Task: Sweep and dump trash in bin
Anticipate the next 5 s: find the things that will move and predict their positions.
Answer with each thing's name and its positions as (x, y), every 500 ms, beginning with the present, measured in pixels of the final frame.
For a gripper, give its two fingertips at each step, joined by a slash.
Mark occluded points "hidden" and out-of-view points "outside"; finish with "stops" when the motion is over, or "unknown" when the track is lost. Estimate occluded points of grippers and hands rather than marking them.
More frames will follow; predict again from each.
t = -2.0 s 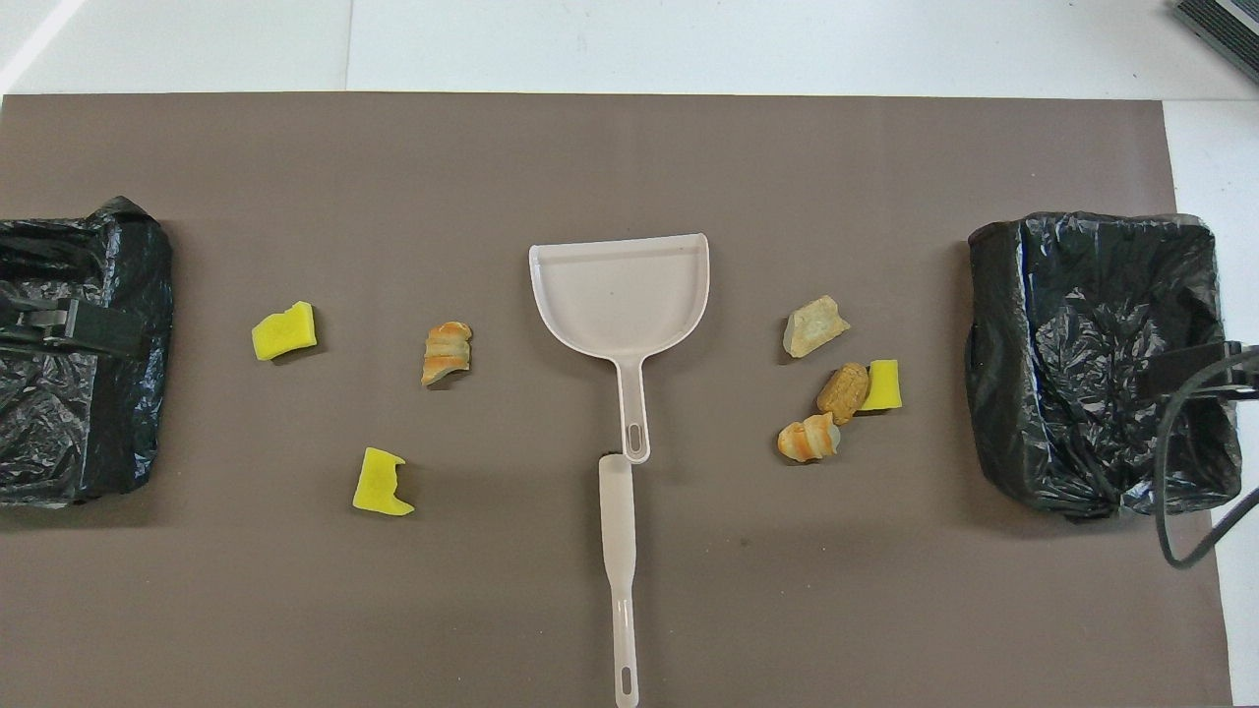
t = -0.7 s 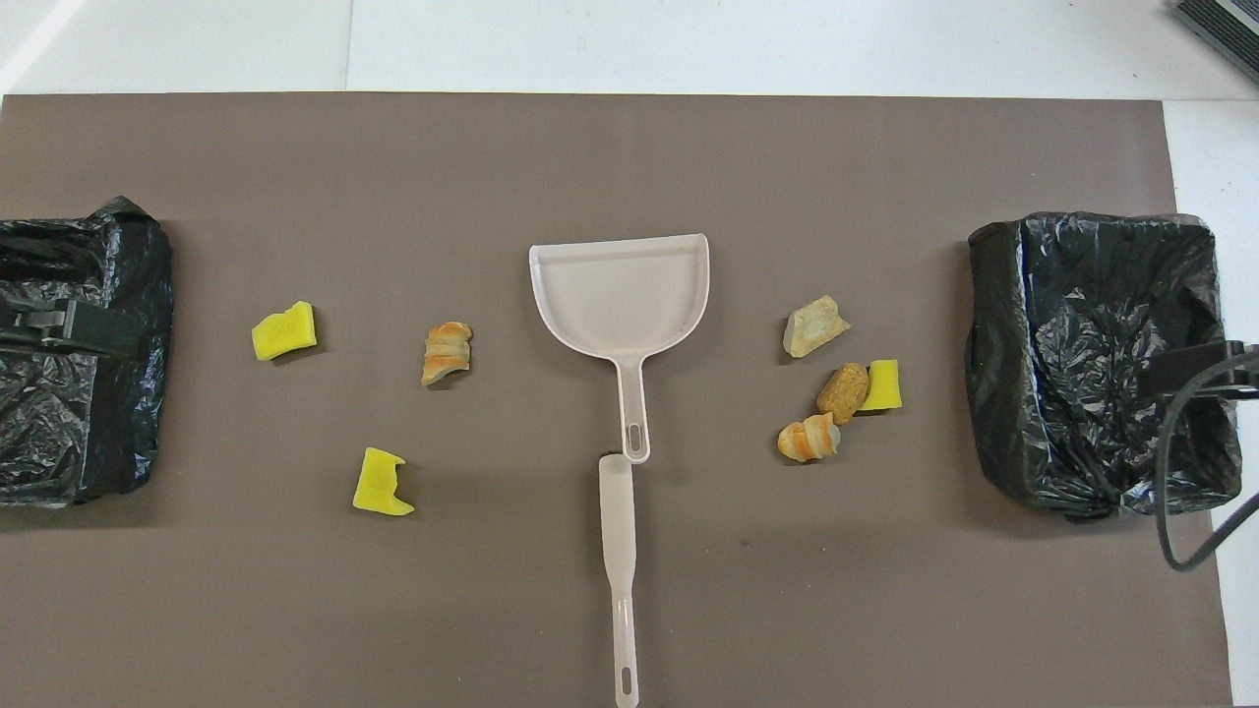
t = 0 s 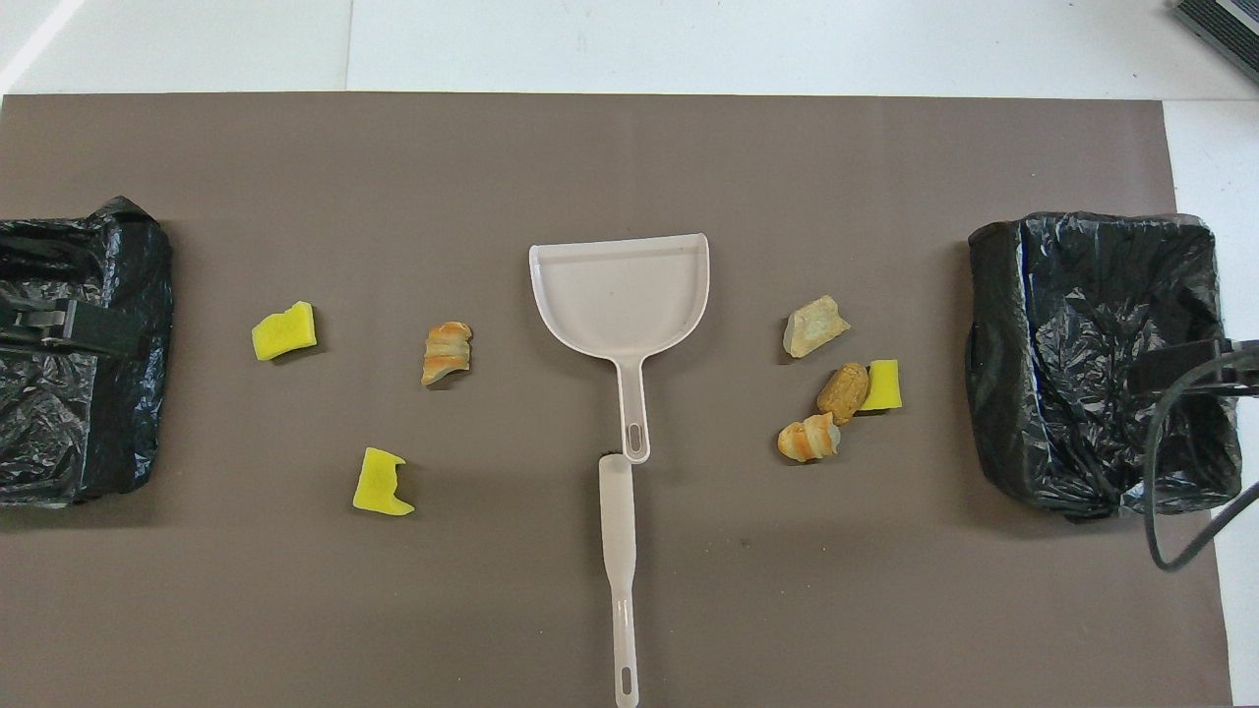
robot's left gripper: (142, 347)/(34, 346) (143, 347)/(35, 347) (164, 363)/(59, 361) (255, 371)/(159, 360) (353, 381)/(266, 369) (441, 444)/(361, 433) (526, 530)/(453, 520) (594, 595)/(518, 587) (645, 631)/(570, 631) (661, 635)/(587, 636) (648, 631)/(605, 631)
robot's right gripper: (1252, 382)/(1136, 380) (1251, 381)/(1134, 380) (1179, 372)/(1068, 373) (974, 342)/(878, 337) (828, 344)/(743, 333) (776, 363)/(694, 352) (727, 381)/(649, 372) (666, 402)/(594, 401) (672, 393)/(602, 400) (650, 396)/(620, 400) (644, 386)/(620, 391)

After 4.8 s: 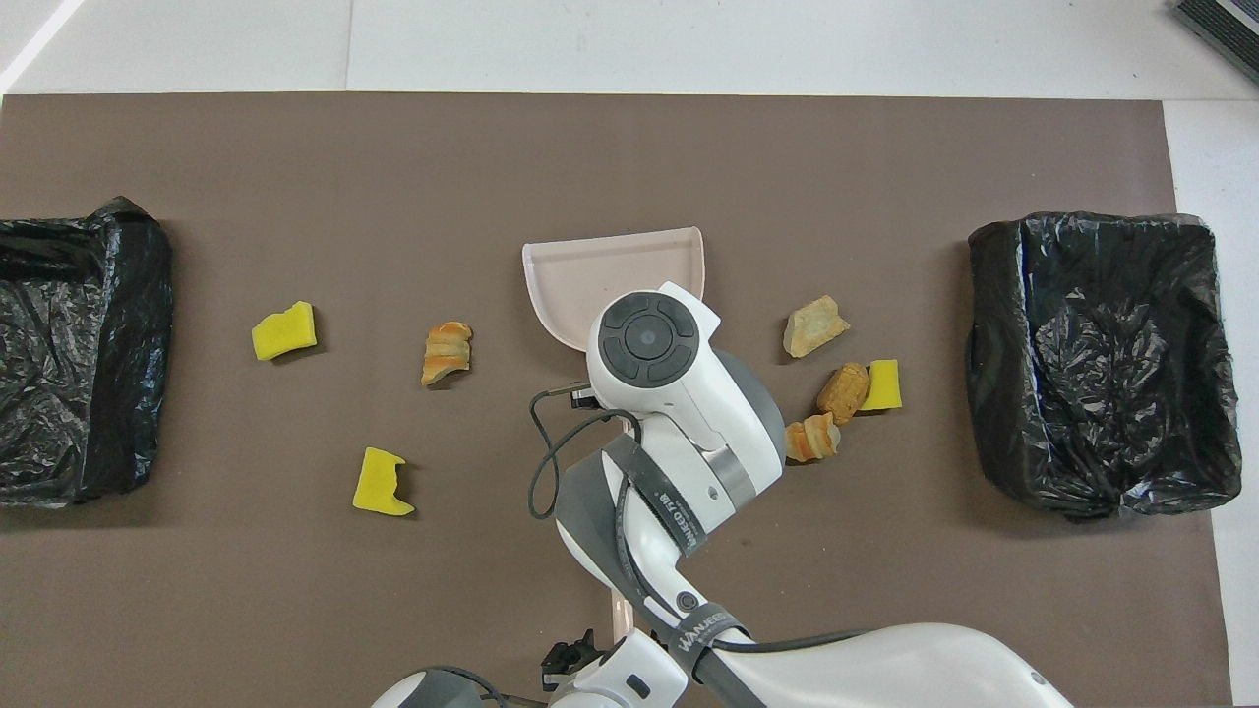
beige dustpan: (618, 303) (633, 265) (673, 274) (713, 313) (691, 351) (657, 379) (632, 388) (620, 396) stops
beige hand brush: (620, 570) (620, 570) (620, 567) (576, 544) (497, 456) (387, 369) (259, 326) (241, 326) (339, 346) (407, 380) (415, 395)
yellow sponge chunk: (285, 330) (285, 330) (285, 330) (285, 330) (285, 330) (285, 330) (285, 330) (311, 328) (383, 328) (455, 358) (471, 377)
striped croissant piece: (447, 352) (447, 352) (447, 352) (447, 352) (447, 352) (447, 352) (447, 352) (447, 352) (453, 358) (485, 388) (502, 409)
robot's left gripper: (656, 632)/(596, 633) (646, 630)/(607, 631) (635, 627)/(615, 627) (600, 612)/(578, 615) (529, 518)/(507, 521) (416, 423)/(394, 424) (242, 375)/(220, 378) (255, 391)/(234, 392) (357, 400)/(337, 396) (396, 440)/(377, 433) (379, 446)/(356, 445)
robot's right gripper: (646, 392)/(622, 396) (706, 345)/(683, 357) (781, 327)/(766, 348) (830, 317)/(825, 342) (819, 339)/(820, 364) (764, 369)/(764, 393) (733, 383)/(730, 407) (728, 398)/(725, 422) (722, 414)/(718, 438) stops

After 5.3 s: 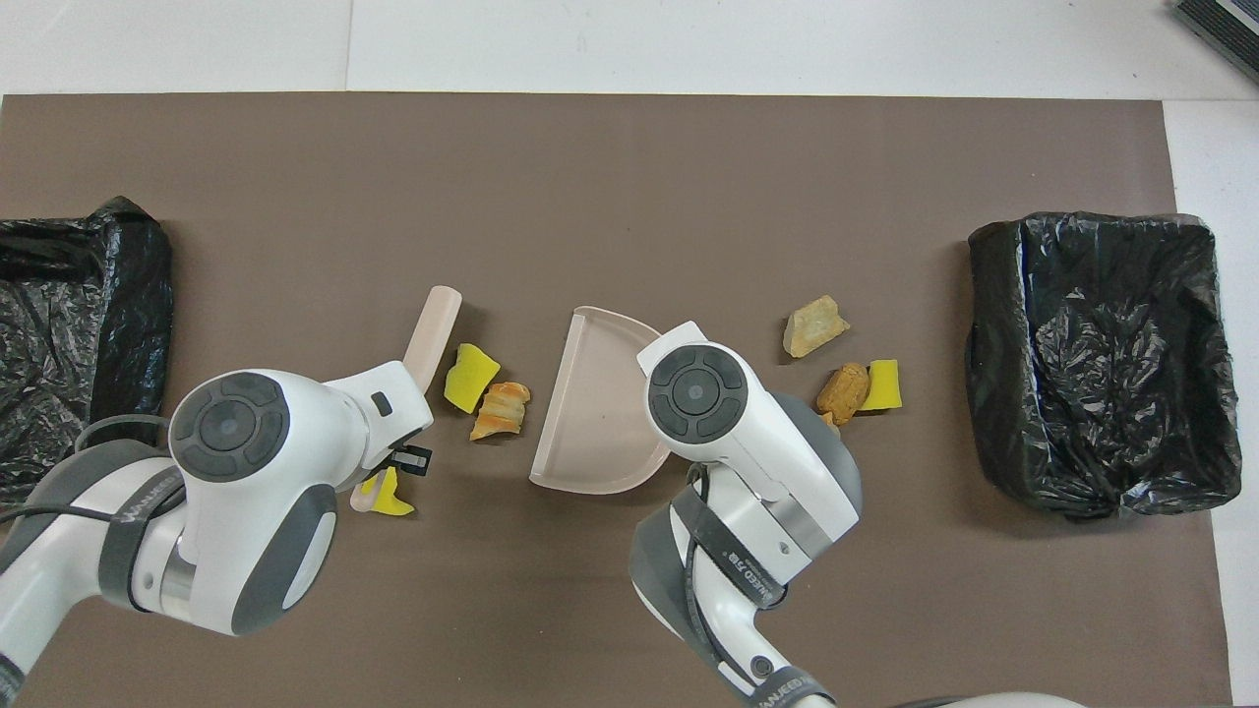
beige dustpan: (620, 403) (622, 409) (622, 411) (622, 411) (622, 411) (622, 411) (623, 410) (635, 400) (679, 365) (798, 335) (1049, 313)
beige hand brush: (409, 393) (318, 502) (390, 538) (418, 485) (484, 471) (589, 494) (572, 492) (486, 446) (470, 432) (497, 461) (568, 538)
yellow sponge chunk: (470, 376) (470, 376) (470, 376) (489, 366) (555, 356) (646, 362) (639, 367) (643, 354) (689, 317) (805, 285) (1051, 260)
notched yellow sponge piece: (380, 484) (380, 484) (399, 463) (443, 407) (515, 391) (627, 411) (617, 412) (613, 401) (655, 365) (769, 335) (1016, 313)
striped croissant piece: (502, 409) (502, 409) (502, 409) (508, 409) (566, 404) (656, 429) (647, 431) (653, 414) (694, 379) (809, 353) (1056, 335)
robot's left gripper: (368, 463)/(346, 472) (372, 553)/(353, 568) (436, 581)/(417, 593) (449, 531)/(429, 536) (523, 529)/(504, 530) (598, 561)/(578, 558) (540, 533)/(519, 532) (496, 503)/(474, 504) (483, 492)/(461, 494) (553, 554)/(531, 554) (600, 638)/(579, 640)
robot's right gripper: (731, 417)/(726, 441) (732, 416)/(728, 440) (732, 417)/(728, 441) (732, 417)/(729, 441) (732, 417)/(729, 441) (733, 418)/(729, 442) (733, 418)/(730, 442) (748, 409)/(744, 433) (820, 366)/(815, 392) (1034, 322)/(1028, 350) outside

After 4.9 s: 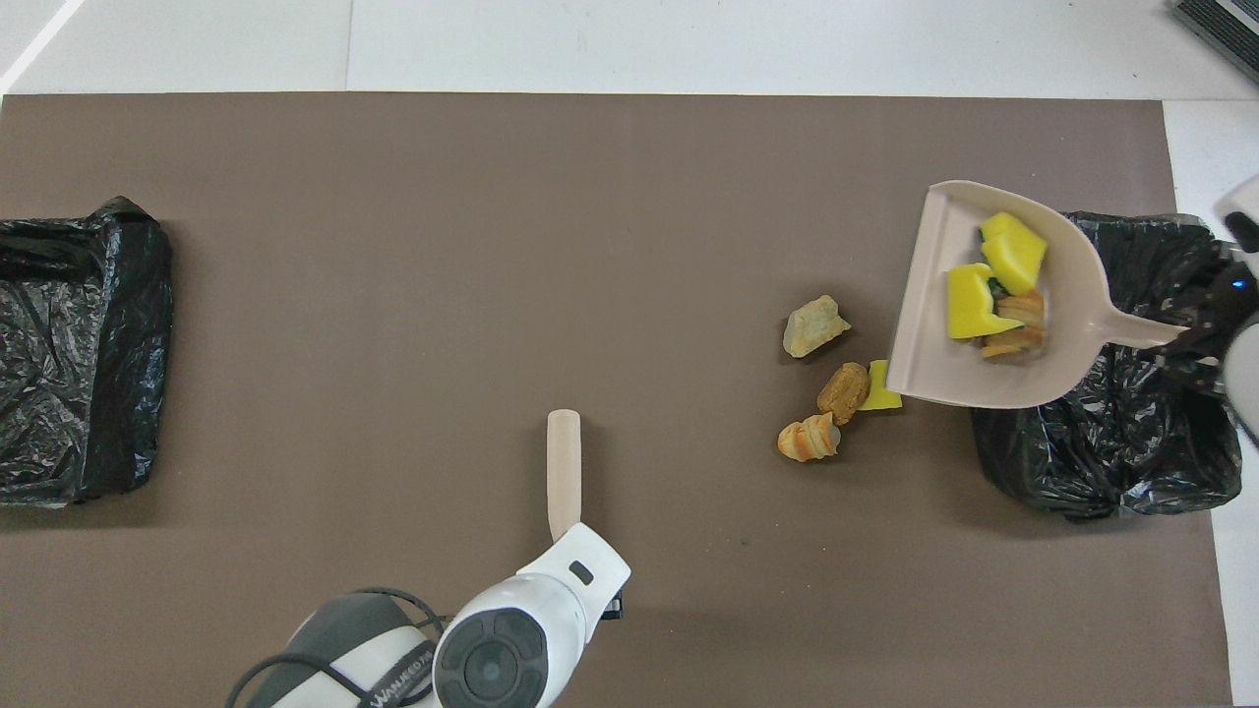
beige dustpan: (1011, 303) (1189, 352) (1257, 385) (1255, 380) (1257, 361) (1257, 360) (1211, 337) (1161, 314) (1121, 295) (880, 275) (782, 287)
beige hand brush: (565, 527) (579, 576) stops
yellow sponge chunk: (1013, 252) (1191, 294) (1223, 330) (1197, 328) (1134, 323) (1133, 323) hidden hidden hidden hidden hidden
notched yellow sponge piece: (976, 303) (1164, 355) (1201, 391) (1171, 388) (1127, 384) (1125, 382) (1125, 382) (1125, 382) (1125, 382) hidden hidden
striped croissant piece: (1015, 326) (1204, 367) (1244, 377) (1226, 383) (1178, 387) (1163, 387) (1163, 387) (1163, 387) (1163, 387) hidden hidden
robot's left gripper: (594, 629)/(574, 630) (600, 634)/(580, 637) (595, 595)/(538, 604) (567, 517)/(489, 531) (452, 428)/(371, 436) (359, 382)/(273, 385) (352, 375)/(264, 377) (252, 345)/(159, 350) (157, 351)/(54, 346) (136, 349)/(29, 343) (149, 344)/(43, 337)
robot's right gripper: outside outside outside outside outside outside outside outside outside (994, 371)/(966, 390) (757, 417)/(727, 419)

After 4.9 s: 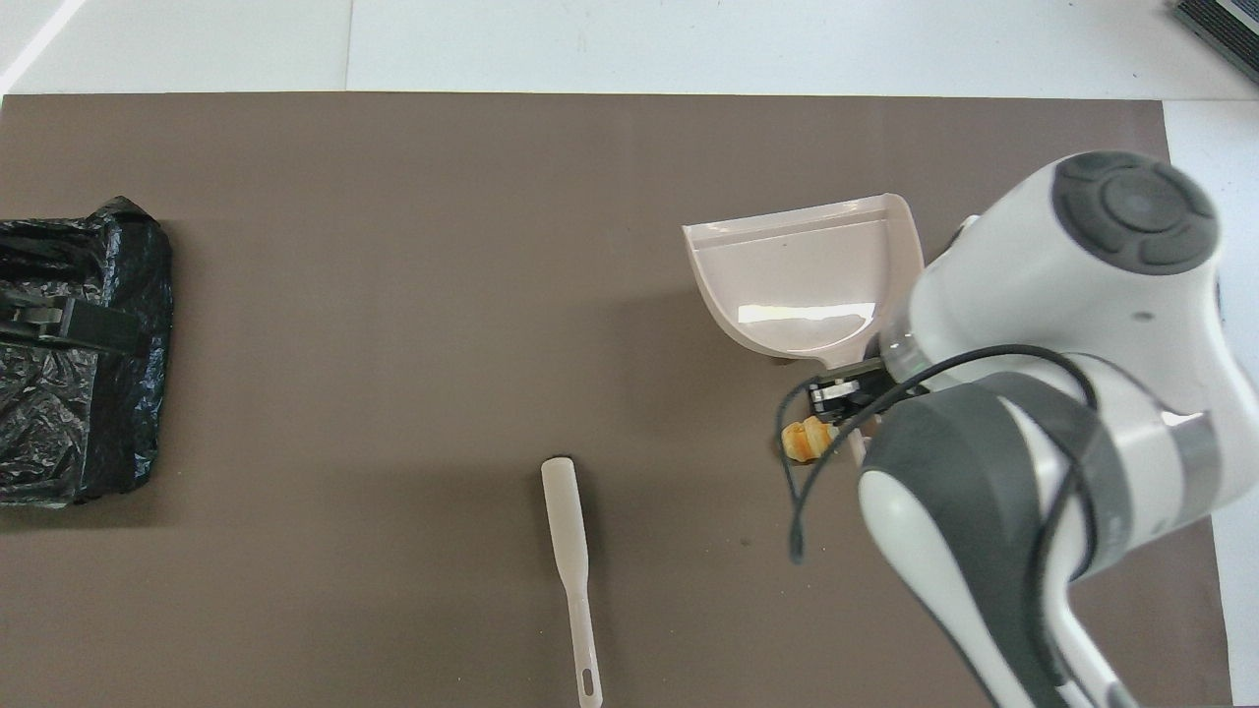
beige dustpan: (812, 287) (653, 287) (567, 292) (554, 298) (553, 301) (553, 303) (553, 303) (553, 303) (553, 301) (545, 293) (515, 254)
beige hand brush: (572, 572) (572, 572) (572, 572) (572, 572) (572, 572) (572, 572) (572, 572) (572, 572) (615, 560) (781, 496) (909, 433)
robot's left gripper: (147, 343)/(42, 336) (153, 345)/(49, 338) (160, 349)/(57, 341) (177, 358)/(77, 350) (258, 366)/(165, 350) (382, 358)/(298, 337) (549, 366)/(473, 355) (581, 406)/(510, 401) (562, 406)/(531, 406) (553, 401)/(529, 401) (479, 350)/(453, 345)
robot's right gripper: (816, 410)/(787, 414) (624, 404)/(596, 402) (572, 397)/(547, 397) (572, 398)/(521, 398) (630, 452)/(544, 456) (640, 599)/(559, 614) (631, 634)/(557, 650) (599, 632)/(579, 636) (630, 618)/(609, 621) (805, 568)/(781, 569) (981, 473)/(958, 477)

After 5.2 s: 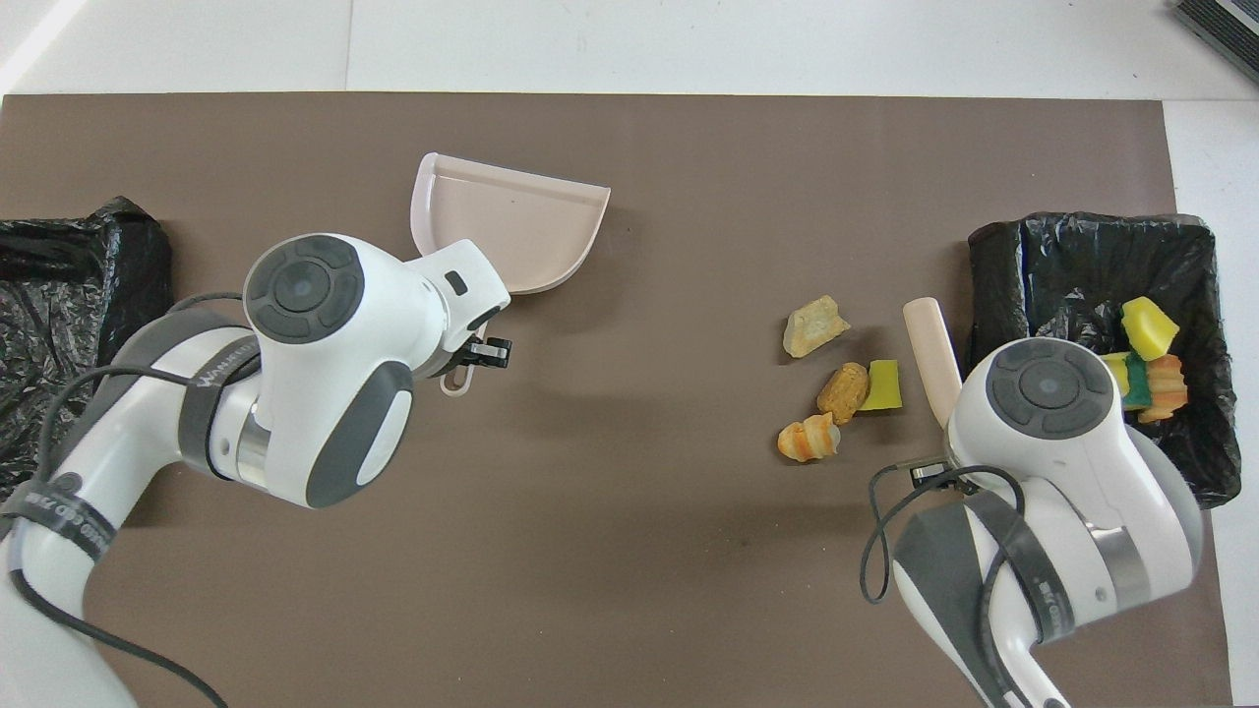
beige dustpan: (502, 236) (463, 275) (482, 329) (511, 363) (543, 394) (544, 397) (547, 400) (545, 389) (534, 367) stops
beige hand brush: (950, 411) (829, 440) (800, 424) (820, 433) (788, 454) (677, 449) (632, 433) (780, 368) (889, 298) (838, 318) (773, 360)
pale bread chunk: (814, 326) (789, 317) (786, 304) (785, 308) (781, 321) (781, 319) (781, 319) (781, 319) (781, 319) (753, 335) (714, 358)
brown nugget: (844, 391) (762, 380) (726, 376) (726, 376) (695, 375) (610, 372) (531, 365) (539, 354) (523, 331) (521, 337) (517, 342)
small yellow sponge piece: (881, 385) (788, 397) (757, 387) (766, 382) (733, 379) (639, 381) (563, 390) (568, 379) (556, 357) stops
striped croissant piece: (809, 439) (756, 439) (749, 442) (749, 442) (719, 440) (635, 439) (559, 445) (557, 433) (546, 410) stops
robot's left gripper: (438, 340)/(412, 332) (360, 358)/(343, 339) (367, 383)/(361, 358) (414, 409)/(412, 384) (414, 414)/(412, 389) (414, 418)/(412, 392) (421, 427)/(419, 402) (419, 407)/(416, 383) (403, 399)/(399, 374) (404, 413)/(398, 388) (413, 418)/(407, 394)
robot's right gripper: (970, 472)/(948, 475) (859, 494)/(839, 496) (841, 475)/(819, 476) (926, 513)/(903, 516) (819, 507)/(798, 508) (685, 516)/(665, 516) (632, 509)/(611, 511) (814, 432)/(792, 439) (921, 326)/(902, 337) (833, 387)/(815, 395) (713, 462)/(694, 466)

